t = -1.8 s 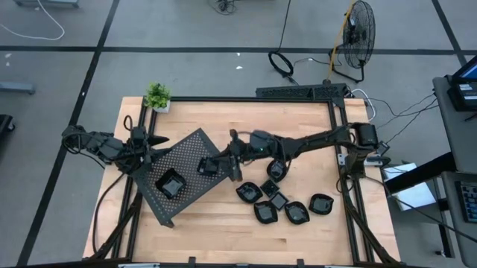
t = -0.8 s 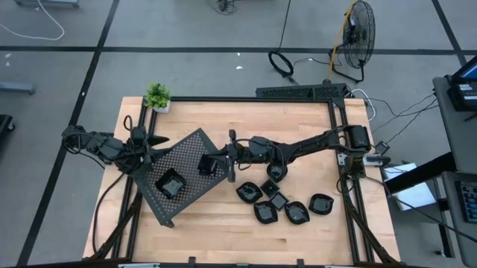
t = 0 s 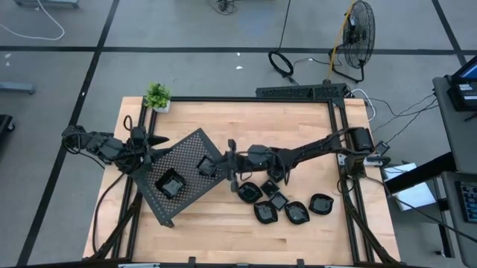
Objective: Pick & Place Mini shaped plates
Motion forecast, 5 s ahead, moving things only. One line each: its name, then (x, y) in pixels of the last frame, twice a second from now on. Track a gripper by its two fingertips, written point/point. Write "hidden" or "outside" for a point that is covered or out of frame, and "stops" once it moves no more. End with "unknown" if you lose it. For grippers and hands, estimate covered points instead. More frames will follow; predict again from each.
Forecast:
small black square dish: (279, 201) (279, 201) (279, 201) (279, 201) (279, 201) (279, 200) (280, 199) (280, 198) (275, 194) (247, 183) (214, 168)
robot's right gripper: (210, 171)/(210, 163) (217, 175)/(217, 168) (232, 171)/(232, 163) (277, 169)/(280, 162) (282, 193)/(283, 188) (280, 200)/(282, 195) (280, 196)/(282, 192) (281, 193)/(282, 192) (275, 187)/(275, 186) (246, 175)/(246, 175) (216, 159)/(216, 159)

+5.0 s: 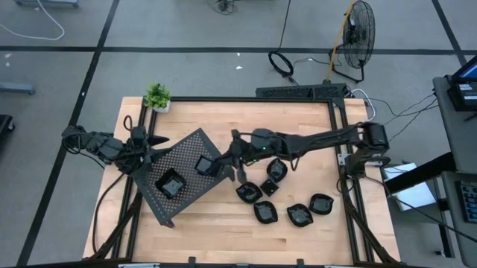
small black square dish: (214, 168) (204, 165) (205, 165) (206, 170) (207, 174) stops
robot's right gripper: (216, 159)/(216, 159) (207, 152)/(207, 152) (206, 156)/(206, 155) (207, 163)/(207, 157) (210, 172)/(209, 165) (219, 171)/(218, 164) (262, 197)/(262, 190) (276, 189)/(279, 183) (272, 186)/(275, 181) (268, 182)/(271, 177) (267, 185)/(270, 180)

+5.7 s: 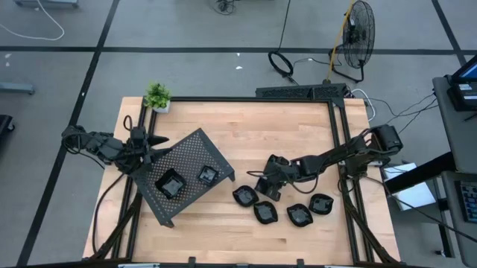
small black square dish: (208, 175) (208, 175) (208, 175) (208, 175) (207, 175) (207, 175) (207, 175) (207, 175) (207, 175) (207, 172) (202, 158)
small black square dish: (208, 175) (208, 175) (208, 175) (208, 175) (207, 175) (207, 175) (207, 175) (207, 175) (207, 175) (207, 172) (202, 158)
small black square dish: (264, 187) (241, 182) (219, 177) (206, 173) (206, 173) (207, 175) (207, 175) (207, 175) (207, 175) (207, 172) (202, 158)
robot's right gripper: (266, 181)/(266, 181) (257, 165)/(257, 165) (224, 169)/(224, 169) (209, 166)/(209, 165) (209, 169)/(209, 165) (215, 183)/(214, 176) (216, 184)/(216, 184) (214, 174)/(214, 174) (217, 191)/(217, 191) (211, 186)/(211, 186) (209, 167)/(209, 167)

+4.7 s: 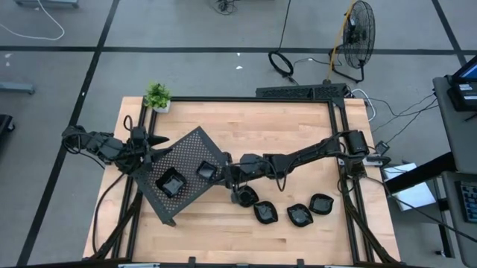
small black square dish: (206, 170) (200, 149) (201, 149) (203, 149) (204, 150) (204, 150) (204, 150) (204, 150) (204, 150) (204, 150) hidden
small black square dish: (206, 170) (200, 149) (201, 149) (203, 149) (204, 150) (204, 150) (204, 150) (204, 150) (204, 150) (204, 150) hidden
small black square dish: (206, 170) (200, 149) (201, 149) (203, 149) (204, 149) (204, 149) (204, 149) (204, 149) (204, 149) (204, 149) hidden
black leaf-shaped plate: (321, 204) (321, 204) (321, 204) (321, 204) (320, 203) (311, 203) (293, 189) (282, 152) (279, 126) stops
black leaf-shaped plate: (300, 215) (300, 215) (300, 215) (300, 215) (300, 215) (296, 219) (292, 224) stops
robot's left gripper: (170, 140)/(172, 149) (170, 140)/(172, 149) (170, 140)/(172, 149) (170, 139)/(172, 149) (170, 140)/(172, 149) (170, 140)/(172, 149) (170, 140)/(172, 149) (170, 140)/(172, 149) (162, 121)/(166, 129) (171, 128)/(173, 135) (223, 138)/(229, 150)
robot's right gripper: (209, 181)/(209, 181) (209, 157)/(209, 157) (236, 158)/(236, 157) (289, 173)/(292, 166) (318, 197)/(320, 191) (315, 196)/(315, 196) (291, 186)/(291, 186) (290, 149)/(290, 149) (287, 118)/(287, 118) (285, 119)/(285, 119) (283, 120)/(283, 120)

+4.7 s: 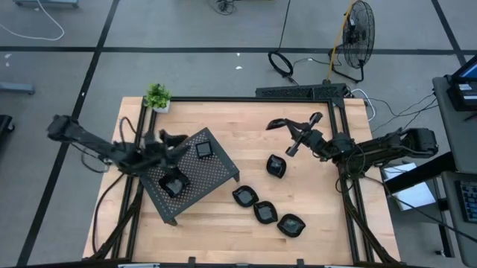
black leaf-shaped plate: (277, 124) (274, 127) (274, 128) (274, 130) (256, 128) (211, 163) (200, 169) stops
robot's left gripper: (187, 136)/(188, 146) (240, 132)/(248, 144) (258, 126)/(267, 137) (263, 121)/(270, 131) (254, 122)/(254, 122) (209, 160)/(209, 160) (195, 163)/(195, 163) (193, 164)/(194, 165) (193, 161)/(198, 166) (196, 158)/(204, 168) (197, 157)/(205, 166)
robot's right gripper: (285, 119)/(285, 119) (282, 121)/(282, 121) (282, 123)/(282, 123) (281, 124)/(281, 124) (276, 137)/(280, 127) (275, 140)/(281, 128) (276, 139)/(281, 128) (276, 139)/(281, 128) (275, 135)/(281, 125) (268, 147)/(273, 140) (281, 159)/(286, 153)

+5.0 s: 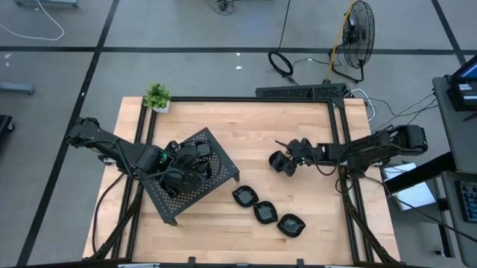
black leaf-shaped plate: (279, 162) (278, 162) (277, 165) (269, 132) (266, 142) (263, 144) (260, 146) (259, 149) (255, 148) (229, 162) (199, 170)
robot's left gripper: (197, 157)/(205, 166) (197, 157)/(205, 166) (198, 155)/(206, 163) (223, 149)/(229, 159) (248, 136)/(253, 147) (249, 137)/(255, 148) (245, 142)/(251, 154) (247, 141)/(253, 152) (250, 144)/(250, 145) (226, 150)/(226, 150) (185, 165)/(185, 165)
robot's right gripper: (281, 159)/(286, 153) (280, 162)/(284, 156) (279, 158)/(279, 157) (275, 126)/(275, 126) (272, 135)/(272, 135) (268, 138)/(268, 138) (267, 139)/(267, 139) (265, 143)/(265, 143) (264, 145)/(265, 143) (262, 150)/(266, 138) (262, 150)/(266, 138)

